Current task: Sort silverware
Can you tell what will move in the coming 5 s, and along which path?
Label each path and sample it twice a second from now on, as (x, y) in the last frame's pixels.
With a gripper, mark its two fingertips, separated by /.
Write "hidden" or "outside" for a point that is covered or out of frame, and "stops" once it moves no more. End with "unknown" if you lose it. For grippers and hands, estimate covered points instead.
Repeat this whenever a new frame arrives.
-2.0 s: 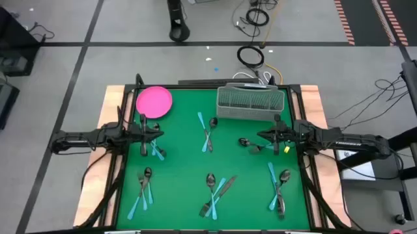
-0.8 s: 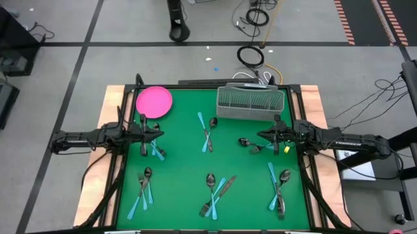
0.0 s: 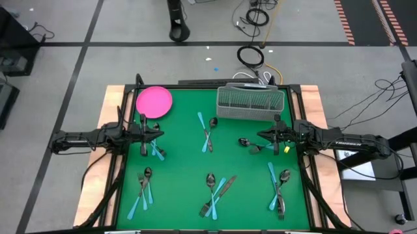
robot's left gripper: (164, 134)/(164, 134) (164, 134)/(164, 134) (164, 134)/(164, 134) (164, 132)/(164, 132) (162, 127)/(162, 127) (159, 120)/(159, 120) (167, 132)/(167, 132) (174, 132)/(174, 132) stops
robot's right gripper: (257, 134)/(257, 134) (257, 134)/(257, 134) (256, 134)/(256, 134) (256, 132)/(256, 132) (257, 135)/(257, 133) (249, 133)/(250, 127) (232, 138)/(233, 133) (215, 134)/(218, 129) (209, 133)/(213, 131) (207, 130)/(211, 128) (207, 128)/(211, 127)

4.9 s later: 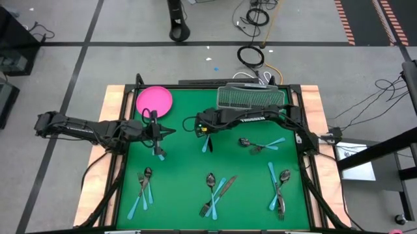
blue-handled spoon: (209, 135) (209, 135) (211, 135) (212, 134) (216, 110) (241, 91) (257, 90) (257, 94) (255, 97) (251, 101) (251, 102)
robot's right gripper: (207, 128)/(211, 127) (208, 132)/(212, 131) (212, 132)/(214, 131) (215, 131)/(215, 131) (206, 109)/(206, 109) (244, 85)/(244, 85) (258, 85)/(258, 85) (257, 91)/(257, 91) (255, 93)/(256, 92) (253, 95)/(258, 93) (254, 93)/(260, 90)

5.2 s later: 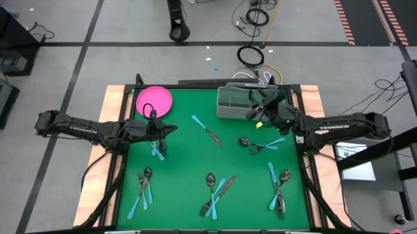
robot's right gripper: (248, 94)/(254, 89) (230, 131)/(233, 125) (253, 151)/(256, 146) (266, 171)/(273, 168) (272, 185)/(279, 184) (280, 185)/(288, 184) (278, 187)/(285, 186) (282, 183)/(289, 183) (278, 184)/(285, 184) (278, 187)/(283, 187) (280, 187)/(281, 187)

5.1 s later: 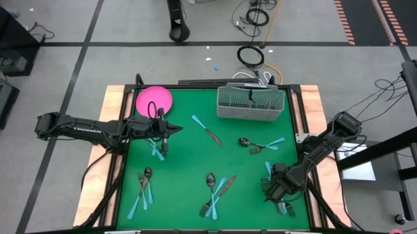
blue-handled spoon: (280, 190) (278, 183) (271, 167) (262, 147) (257, 124) (251, 102) (255, 93) (257, 95) (255, 98) (254, 100) (253, 102)
robot's left gripper: (183, 129)/(183, 129) (183, 129)/(183, 129) (183, 129)/(183, 129) (183, 128)/(183, 128) (183, 128)/(183, 128) (183, 128)/(183, 128) (183, 129)/(183, 129) (178, 131)/(178, 131) (169, 128)/(169, 128) (168, 135)/(168, 135) (170, 133)/(171, 134)
robot's right gripper: (281, 187)/(281, 187) (277, 179)/(278, 179) (264, 162)/(264, 162) (255, 128)/(255, 128) (268, 90)/(268, 90) (253, 88)/(253, 88) (255, 85)/(255, 85) (254, 93)/(254, 93) (253, 95)/(254, 95) (254, 97)/(255, 97) (254, 98)/(257, 95)

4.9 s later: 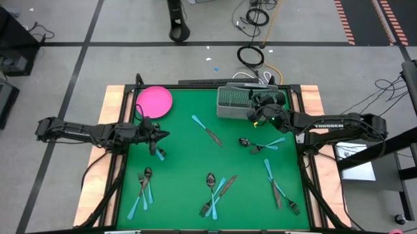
blue-handled spoon: (212, 196) (212, 196) (212, 196) (212, 196) (212, 196) (212, 196) (212, 196) (213, 195) (213, 195) (215, 193) (208, 184)
robot's left gripper: (170, 133)/(170, 134) (172, 130)/(173, 137) (173, 134)/(172, 142) (173, 138)/(171, 146) (175, 139)/(173, 148) stops
robot's right gripper: (254, 98)/(257, 97) (251, 89)/(257, 85) (228, 120)/(230, 114) (215, 153)/(215, 146) (215, 174)/(217, 169) (211, 183)/(215, 179) (207, 192)/(212, 188) (208, 191)/(212, 187) (210, 191)/(215, 187) (212, 189)/(213, 188) (203, 182)/(203, 181)

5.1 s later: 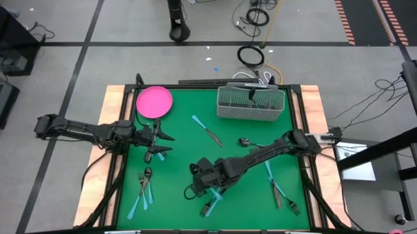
blue-handled spoon: (206, 181) (224, 139) (250, 103) (262, 93) (261, 95) (257, 99) (254, 102) stops
robot's right gripper: (202, 178)/(202, 178) (220, 136)/(220, 136) (253, 96)/(253, 96) (260, 88)/(260, 88) (261, 92)/(261, 92) (256, 94)/(258, 94) (256, 92)/(259, 91) (248, 99)/(251, 98) (251, 100)/(258, 97) (247, 106)/(256, 102) (248, 109)/(253, 108)

